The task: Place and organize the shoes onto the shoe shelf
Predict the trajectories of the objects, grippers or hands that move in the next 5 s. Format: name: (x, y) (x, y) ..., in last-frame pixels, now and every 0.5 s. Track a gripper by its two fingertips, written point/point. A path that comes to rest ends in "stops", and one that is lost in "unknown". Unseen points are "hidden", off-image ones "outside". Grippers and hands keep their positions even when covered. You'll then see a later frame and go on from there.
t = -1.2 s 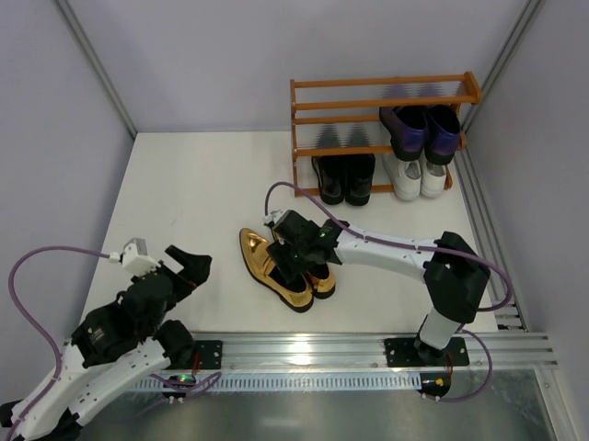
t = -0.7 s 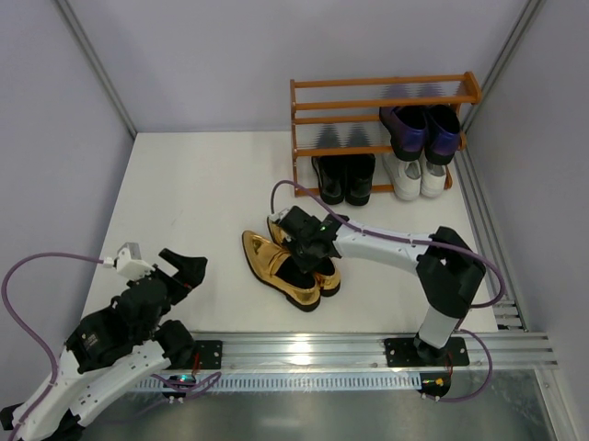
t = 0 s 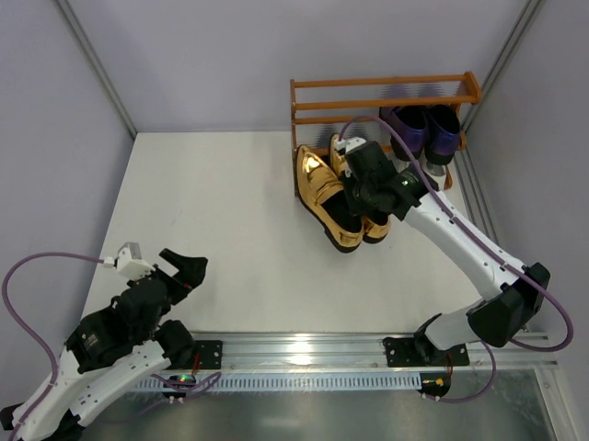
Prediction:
gold loafer (left foot): (329, 198) (337, 169) (326, 141) (323, 131) (329, 122) (328, 126) (327, 130) stops
gold loafer (right foot): (359, 190) (367, 166) (358, 140) (355, 131) (360, 122) (359, 126) stops
robot's left gripper: (181, 276)/(204, 258) (182, 276)/(205, 258) (180, 276)/(202, 258) (173, 281)/(194, 263) (171, 285)/(191, 266) (169, 285)/(188, 266) (170, 284)/(190, 265) (194, 259)/(218, 248) (223, 233)/(252, 229) (237, 218)/(271, 215) (231, 218)/(265, 216)
robot's right gripper: (350, 205)/(352, 205) (358, 175)/(360, 174) (345, 150)/(346, 150) (342, 138)/(343, 138) (346, 129)/(348, 129) (339, 124)/(349, 124) (340, 102)/(374, 105) (380, 163)/(416, 163) (387, 200)/(421, 195) (398, 208)/(434, 203) (397, 207)/(432, 202)

